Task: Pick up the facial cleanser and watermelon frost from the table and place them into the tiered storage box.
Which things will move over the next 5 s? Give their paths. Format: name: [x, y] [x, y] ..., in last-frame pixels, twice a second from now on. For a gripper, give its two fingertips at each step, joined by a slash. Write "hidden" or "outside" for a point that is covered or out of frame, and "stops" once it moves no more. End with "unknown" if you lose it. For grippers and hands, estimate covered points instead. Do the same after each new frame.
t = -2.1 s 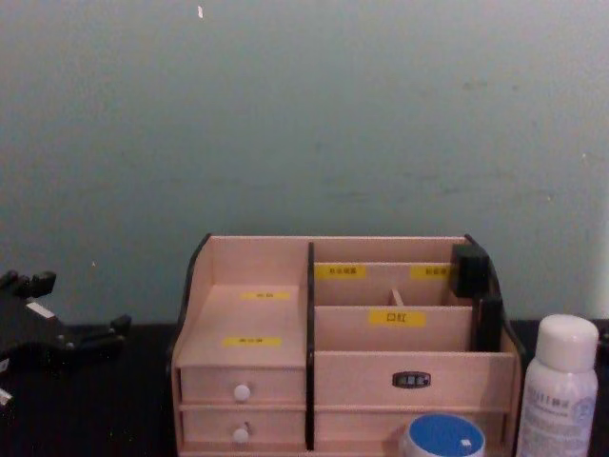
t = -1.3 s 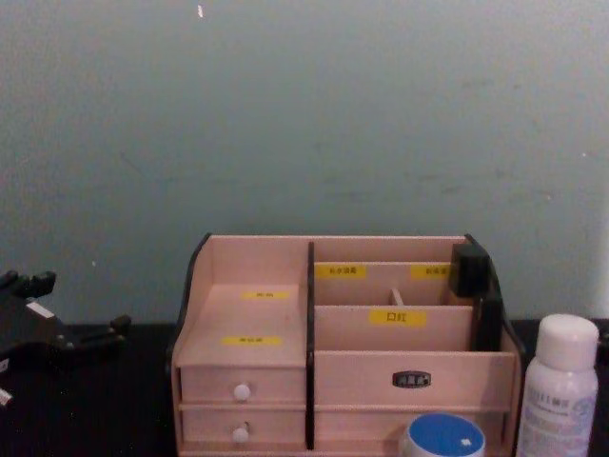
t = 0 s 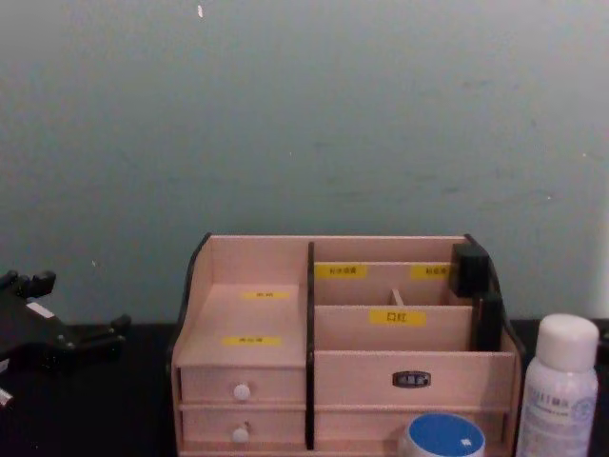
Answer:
robot's right gripper: [593, 329]/outside [593, 329]/outside [593, 329]/outside [593, 329]/outside [595, 329]/outside outside outside outside outside outside/[605, 404] [523, 430]/[578, 384]

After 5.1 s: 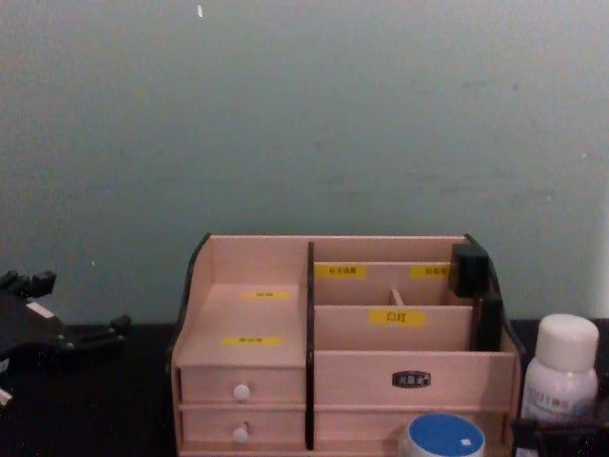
white spray bottle: [559, 400] [559, 400] [559, 399] [565, 393] [573, 385] [523, 320] [473, 255] [429, 236] [385, 216] [376, 215] [371, 230]
robot's right gripper: [521, 430]/[577, 384] [509, 429]/[565, 384] [512, 424]/[561, 386] [520, 418]/[553, 391] [531, 401]/[564, 375] [500, 324]/[533, 300] [433, 258]/[467, 239] [375, 215]/[409, 198] [353, 217]/[385, 202] [342, 212]/[375, 198] [338, 231]/[371, 216]

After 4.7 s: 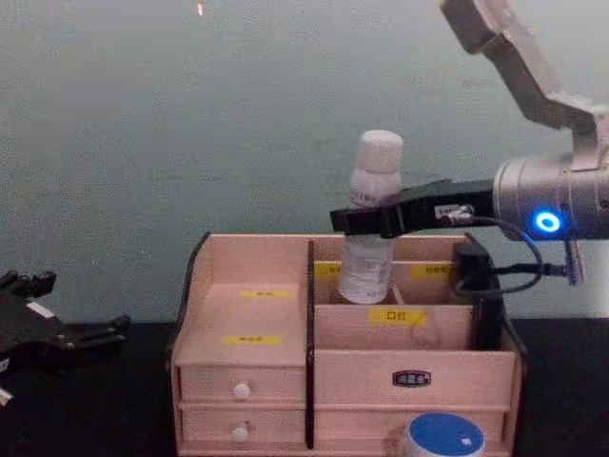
white spray bottle: [372, 217] [371, 239] [373, 267] [372, 271] [370, 274] [366, 276] stops
robot's right gripper: [340, 219]/[372, 205] [339, 241]/[371, 226] [340, 269]/[373, 254] [339, 276]/[372, 260] [332, 279]/[378, 256] [329, 280]/[382, 254] [343, 249]/[398, 224] [411, 294]/[462, 260] [456, 381]/[492, 327] [467, 446]/[501, 384] outside/[502, 412]

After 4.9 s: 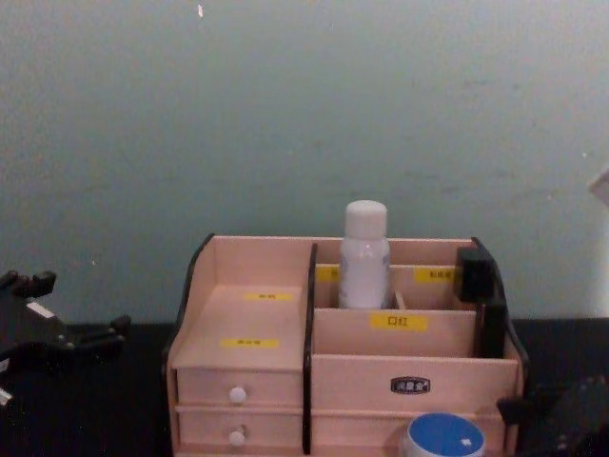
frosted jar with blue lid: [443, 455] [443, 455] [443, 455] [443, 455] [443, 455] [444, 455] [445, 439] [416, 372] [367, 319] [318, 291] [284, 276]
robot's right gripper: outside/[503, 408] outside/[485, 417] outside/[465, 412] outside/[459, 409] outside/[455, 414] [426, 455]/[453, 416] [429, 445]/[454, 404] [409, 357]/[434, 320] [341, 277]/[372, 246] [290, 260]/[324, 232] [255, 255]/[290, 228]

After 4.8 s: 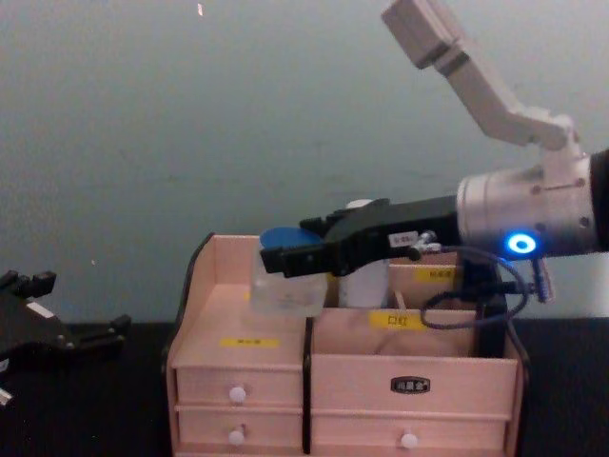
frosted jar with blue lid: [289, 274] [277, 280] [264, 285] [253, 292] [250, 301] stops
robot's right gripper: [270, 258]/[305, 231] [238, 253]/[274, 226] [233, 272]/[268, 246] [234, 276]/[269, 249] [230, 279]/[274, 245] [228, 281]/[277, 243] [235, 249]/[286, 215] [302, 264]/[348, 227] [422, 296]/[464, 259] [499, 244]/[558, 218] [537, 248]/outside

